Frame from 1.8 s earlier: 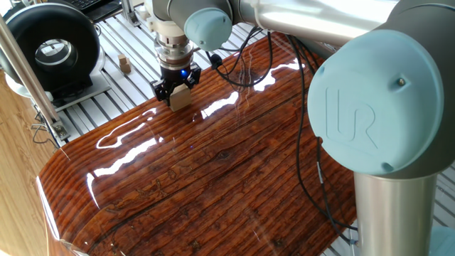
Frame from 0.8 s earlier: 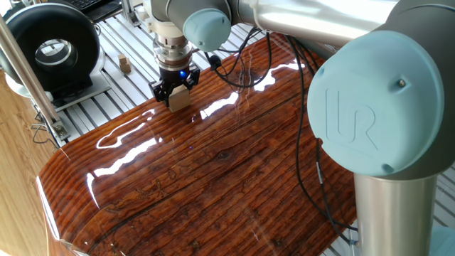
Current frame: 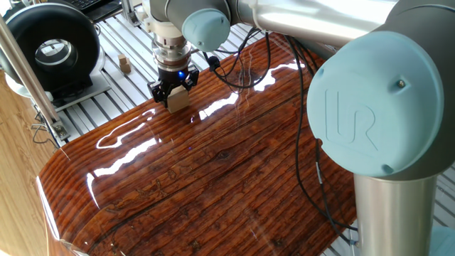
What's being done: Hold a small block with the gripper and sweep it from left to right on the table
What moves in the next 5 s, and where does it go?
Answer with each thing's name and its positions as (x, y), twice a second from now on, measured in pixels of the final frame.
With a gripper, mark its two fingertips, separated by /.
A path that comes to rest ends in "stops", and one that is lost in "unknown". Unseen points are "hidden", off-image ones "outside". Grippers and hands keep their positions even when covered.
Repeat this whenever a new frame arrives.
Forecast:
small wooden block: (177, 98) (176, 98) (176, 99) (174, 99) (173, 99) (172, 100) (171, 101) (169, 102) (168, 102) stops
gripper: (176, 102)/(176, 102) (175, 102)/(176, 102) (175, 102)/(175, 102) (174, 103)/(174, 103) (173, 103)/(173, 103) (172, 103)/(172, 103) (170, 104)/(171, 104) (169, 105)/(169, 105) (168, 105)/(168, 105) stops

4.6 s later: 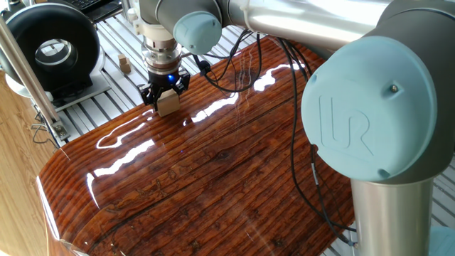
small wooden block: (167, 102) (165, 102) (164, 103) (163, 103) (161, 104) (159, 105) (158, 105) (157, 106) (156, 107) (154, 108) (151, 109)
gripper: (166, 106)/(167, 106) (165, 106)/(165, 106) (163, 107)/(163, 107) (162, 107)/(162, 107) (160, 108)/(161, 108) (158, 109)/(159, 109) (157, 110)/(157, 109) (156, 110)/(156, 110) (155, 111)/(155, 111) (153, 112)/(154, 112) (152, 113)/(152, 113)

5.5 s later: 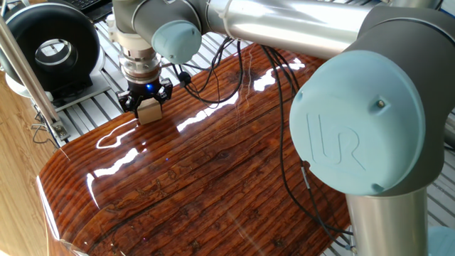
small wooden block: (149, 110) (146, 111) (142, 113) (139, 114) (135, 115) (132, 117) (129, 118) (131, 117) (132, 113) stops
gripper: (149, 114)/(149, 113) (146, 115)/(146, 115) (143, 116)/(143, 116) (139, 118)/(139, 117) (134, 120)/(134, 120) (132, 121)/(132, 121) (131, 122)/(131, 122) (133, 120)/(133, 120) (132, 116)/(132, 116) (132, 118)/(143, 112) (122, 118)/(141, 108)

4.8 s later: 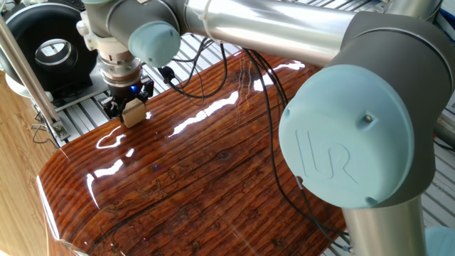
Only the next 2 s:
gripper: (125, 120)/(143, 110) (125, 118)/(144, 108) (127, 119)/(154, 104) (123, 116)/(151, 103) (124, 106)/(142, 99)

